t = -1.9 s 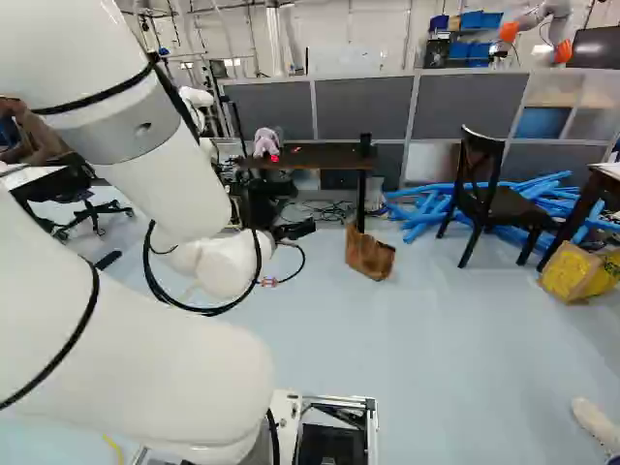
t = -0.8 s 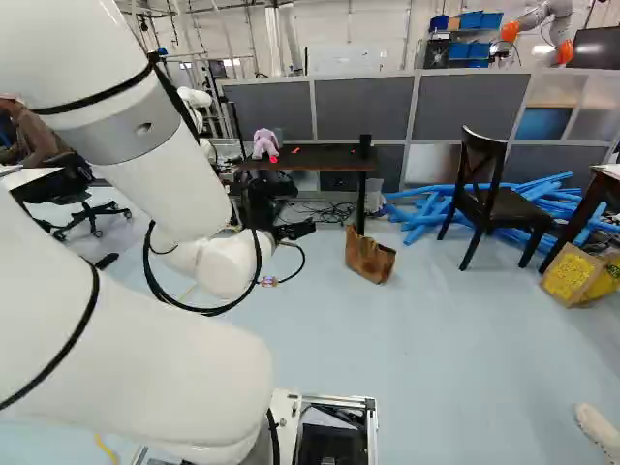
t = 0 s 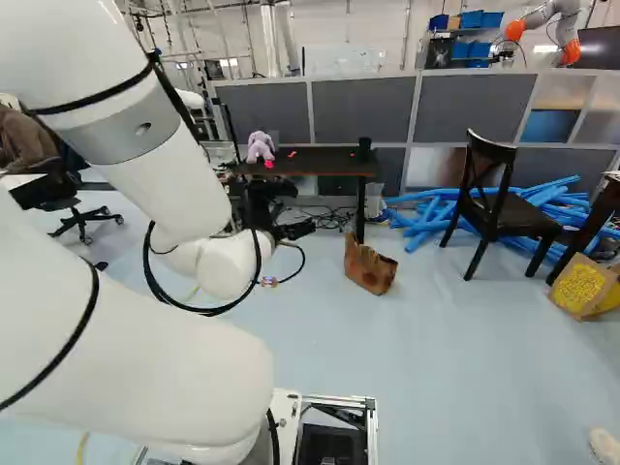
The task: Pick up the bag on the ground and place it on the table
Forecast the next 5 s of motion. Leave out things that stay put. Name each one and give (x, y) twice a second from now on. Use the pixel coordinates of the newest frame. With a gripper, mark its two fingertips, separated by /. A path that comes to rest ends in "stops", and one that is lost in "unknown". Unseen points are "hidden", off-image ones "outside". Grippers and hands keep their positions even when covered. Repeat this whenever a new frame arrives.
brown paper bag: (369, 266) (348, 271) (325, 277) (317, 283) (311, 292) (308, 304) (305, 312) stops
black gripper: (312, 220)/(315, 230) (312, 220)/(315, 230) (312, 220)/(315, 230) (312, 220)/(315, 230) (312, 220)/(315, 230) (312, 220)/(315, 230) (313, 218)/(316, 228) (313, 213)/(315, 223) (309, 209)/(312, 218) (306, 205)/(309, 214) (300, 209)/(303, 217)

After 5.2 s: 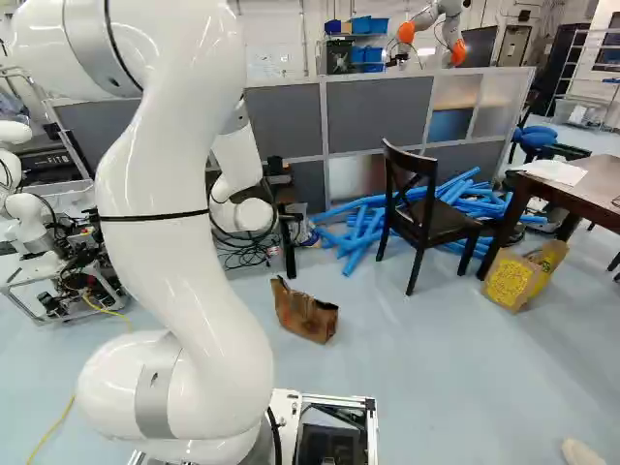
black gripper: (297, 211)/(300, 219) (295, 222)/(298, 230) (291, 232)/(294, 239) (287, 243)/(290, 249) (281, 255)/(285, 260) (274, 268)/(279, 272) (269, 280)/(275, 283) (273, 289)/(279, 292) (275, 298)/(281, 300) (278, 305)/(284, 307) (285, 308)/(291, 310)

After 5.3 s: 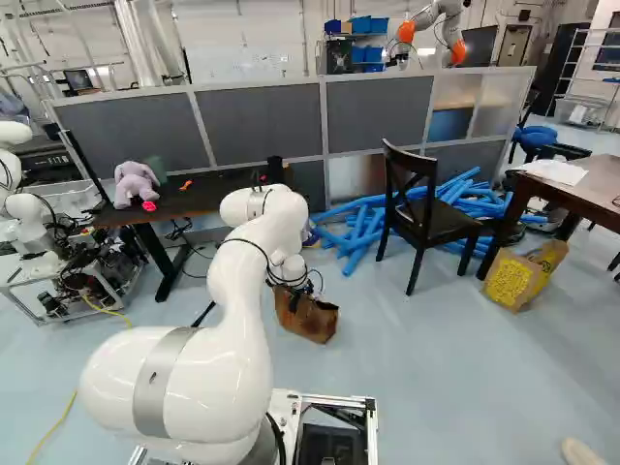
brown paper bag: (305, 313) (303, 315) (301, 315) (301, 311) (300, 305) (298, 299) (293, 297) (283, 301) (277, 308) (271, 316) (269, 325)
black gripper: (290, 310)/(295, 312) (293, 304)/(299, 305) (297, 301)/(301, 302) (297, 297)/(301, 298) (296, 291)/(300, 292) (296, 286)/(300, 287) (291, 283)/(295, 284) (280, 286)/(284, 287) (271, 290)/(275, 291) (262, 295)/(266, 296) (257, 299)/(261, 300)

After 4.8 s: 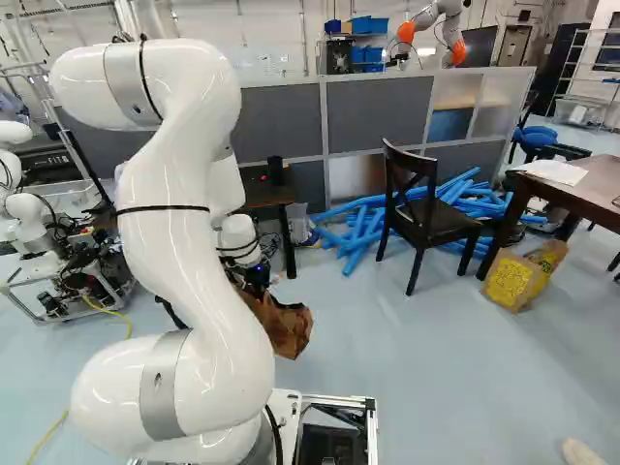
brown paper bag: (268, 322) (270, 329) (268, 329) (264, 329) (264, 332) (261, 335) (262, 326) (268, 312) (276, 293) (280, 270) (270, 258)
black gripper: (258, 297)/(262, 298) (256, 301)/(260, 302) (251, 303)/(255, 303) (245, 304)/(249, 303) (246, 300)/(249, 299) (242, 297)/(246, 296) (245, 286)/(248, 285) (251, 271)/(255, 270) (261, 252)/(264, 251) (265, 232)/(269, 231) (254, 220)/(258, 219)

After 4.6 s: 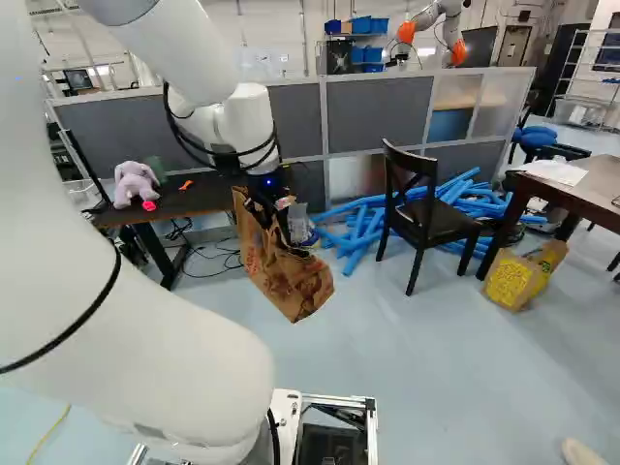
brown paper bag: (281, 264) (266, 257) (254, 246) (248, 237) stops
black gripper: (265, 228)/(269, 227) (250, 217)/(254, 216) (237, 206)/(241, 205) (230, 197)/(234, 196) stops

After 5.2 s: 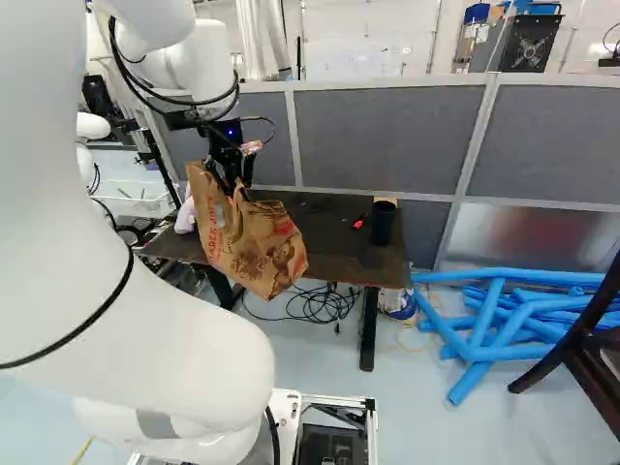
brown paper bag: (247, 235) (249, 233) (252, 230) (266, 225) (281, 220) (290, 215) (291, 209) (292, 206) (294, 214) (294, 220) (294, 223)
black gripper: (230, 196)/(233, 195) (231, 194)/(234, 193) (233, 190)/(237, 189) (249, 186)/(253, 185) (265, 182)/(269, 181) (274, 177)/(278, 177) (276, 173)/(280, 172) (277, 172)/(281, 171) (279, 180)/(283, 179) (280, 189)/(287, 187) (273, 195)/(301, 186)

